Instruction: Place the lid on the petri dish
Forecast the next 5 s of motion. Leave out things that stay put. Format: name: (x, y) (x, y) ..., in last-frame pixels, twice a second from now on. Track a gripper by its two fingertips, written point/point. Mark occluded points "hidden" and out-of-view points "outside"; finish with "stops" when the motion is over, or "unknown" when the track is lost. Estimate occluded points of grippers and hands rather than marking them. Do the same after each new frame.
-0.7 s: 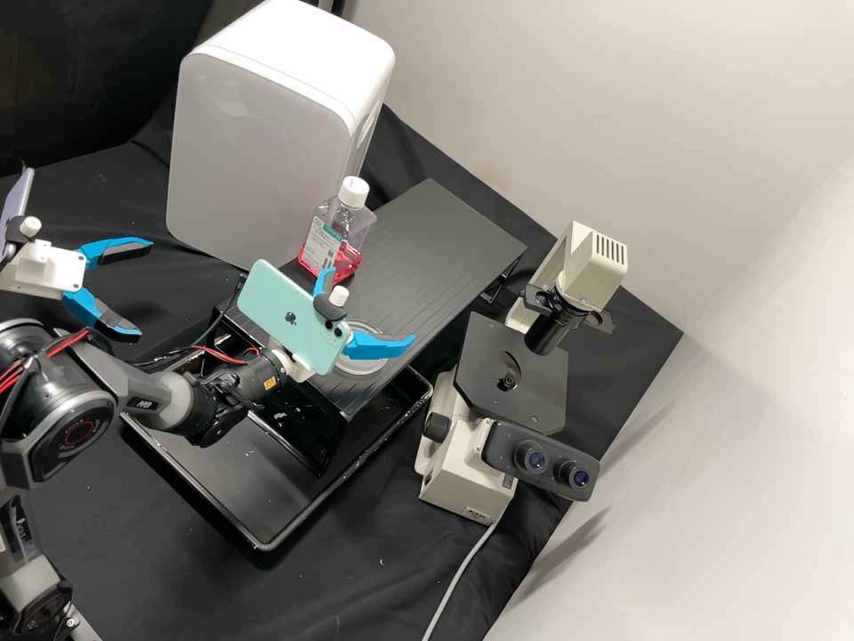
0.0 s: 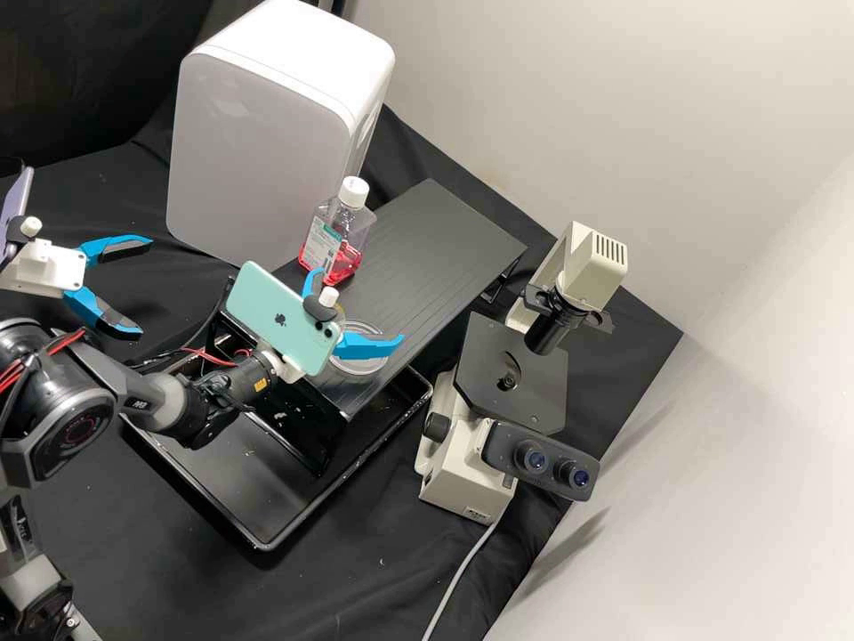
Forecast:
right gripper: (324, 268)/(404, 337) (310, 271)/(392, 334) (295, 274)/(381, 332) (289, 275)/(373, 330) (294, 275)/(371, 326) (299, 275)/(369, 321) (301, 275)/(369, 320) (301, 275)/(371, 323) (294, 274)/(369, 324) (280, 272)/(362, 323) (268, 270)/(356, 322)

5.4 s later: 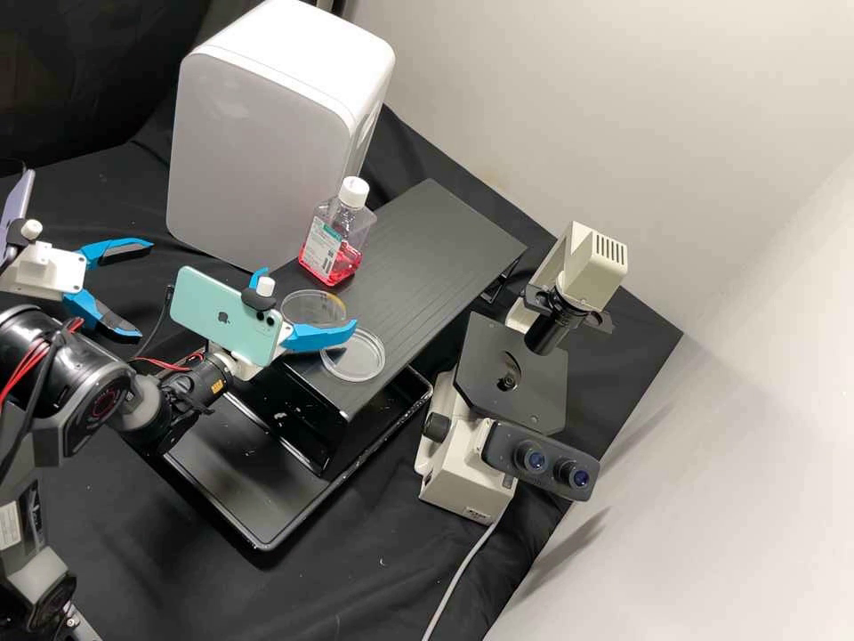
clear petri dish lid with yellow mark: (314, 312) (314, 313) (315, 313) (317, 314) (324, 315) (324, 315) (329, 319) (338, 324) (354, 341) stops
right gripper: (268, 270)/(356, 322) (274, 273)/(362, 324) (282, 276)/(362, 324) (291, 279)/(363, 323) (303, 282)/(362, 320) (304, 282)/(362, 320) (310, 285)/(367, 326) (320, 290)/(375, 335) (340, 304)/(389, 357) (353, 311)/(396, 369) (348, 307)/(393, 363)

